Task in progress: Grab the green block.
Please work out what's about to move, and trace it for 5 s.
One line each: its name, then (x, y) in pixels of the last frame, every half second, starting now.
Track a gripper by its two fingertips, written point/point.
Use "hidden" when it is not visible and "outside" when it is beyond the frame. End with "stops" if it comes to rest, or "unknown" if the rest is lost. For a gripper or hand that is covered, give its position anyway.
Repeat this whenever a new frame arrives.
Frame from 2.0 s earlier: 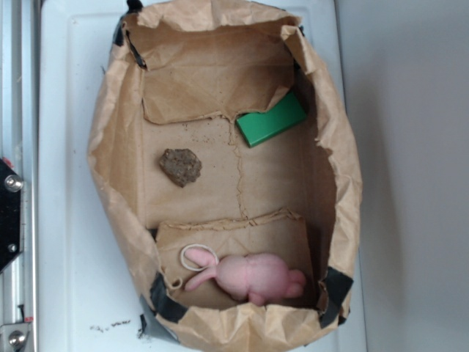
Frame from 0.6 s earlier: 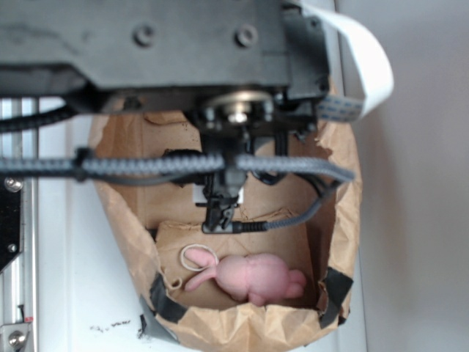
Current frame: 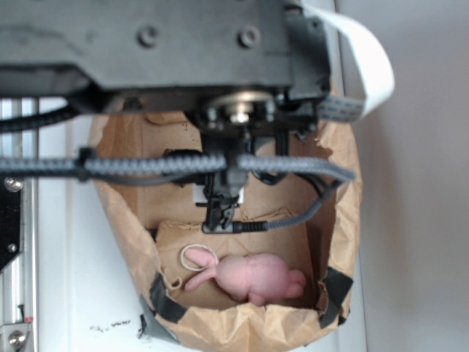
robot's right gripper: (249, 81)/(249, 172) (261, 79)/(290, 147) (254, 96)/(291, 152) (254, 96)/(289, 152) (254, 96)/(289, 153) (267, 103)/(302, 158) (266, 99)/(300, 153) (242, 96)/(275, 152) (251, 90)/(282, 145) (264, 98)/(294, 153) (276, 103)/(306, 157)

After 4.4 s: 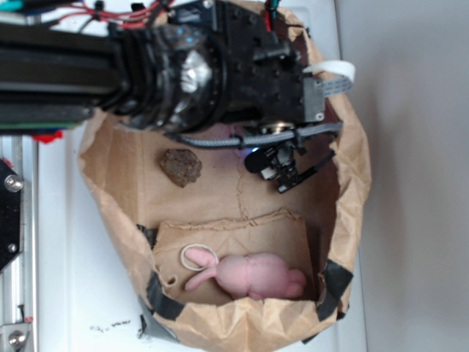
green block: hidden hidden hidden (279, 132) (270, 136) (270, 136) (270, 136) hidden (270, 136) hidden hidden
robot's right gripper: (261, 96)/(291, 150) (274, 102)/(304, 156) (284, 115)/(307, 154) (283, 116)/(306, 153) (266, 125)/(280, 156) (264, 134)/(271, 155) (262, 129)/(271, 161) (279, 109)/(296, 177) (287, 118)/(302, 183) (289, 106)/(304, 168) (291, 108)/(304, 170)

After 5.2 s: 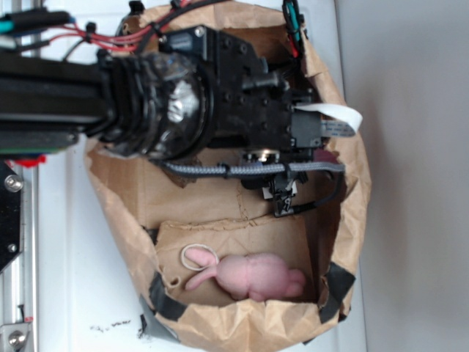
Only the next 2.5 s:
green block: hidden hidden (270, 155) (263, 155) (227, 154) (214, 142)
robot's right gripper: (291, 110)/(303, 172) (298, 109)/(311, 166) (298, 119)/(308, 163) (292, 123)/(302, 166) (275, 121)/(284, 175) (271, 101)/(281, 167)

